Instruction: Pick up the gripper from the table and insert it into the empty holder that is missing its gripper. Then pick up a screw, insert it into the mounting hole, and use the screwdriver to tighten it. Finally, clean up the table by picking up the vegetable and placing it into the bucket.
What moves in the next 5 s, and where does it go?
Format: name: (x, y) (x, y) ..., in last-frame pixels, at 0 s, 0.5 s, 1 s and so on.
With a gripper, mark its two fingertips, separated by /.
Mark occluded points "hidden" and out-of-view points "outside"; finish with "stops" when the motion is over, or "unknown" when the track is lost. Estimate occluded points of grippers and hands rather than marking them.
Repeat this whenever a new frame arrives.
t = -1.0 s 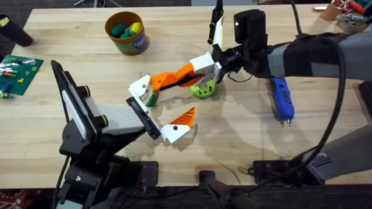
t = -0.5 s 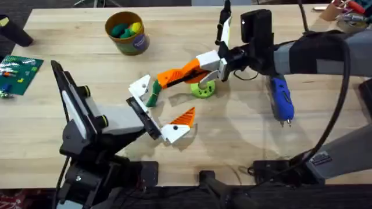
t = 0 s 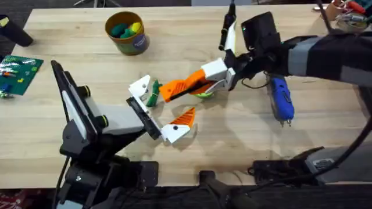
orange ribbed gripper finger: (173, 89) (165, 92) (164, 90) (162, 89) (160, 87) (157, 86) (154, 85) (152, 85) stops
robot's right gripper: (188, 86)/(188, 86) (181, 89)/(181, 89) (179, 87)/(179, 87) (177, 86)/(177, 86) (176, 83)/(176, 83) (173, 84)/(173, 84) (166, 82)/(166, 82) (163, 81)/(163, 81) (159, 77)/(159, 77) stops

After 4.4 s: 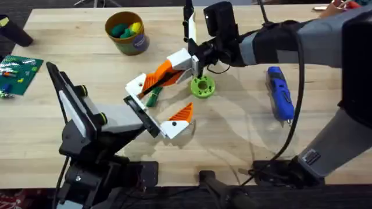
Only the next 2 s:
robot's right gripper: (158, 78)/(158, 78) (158, 78)/(158, 78) (158, 78)/(158, 78) (158, 78)/(158, 78) (152, 73)/(158, 87)

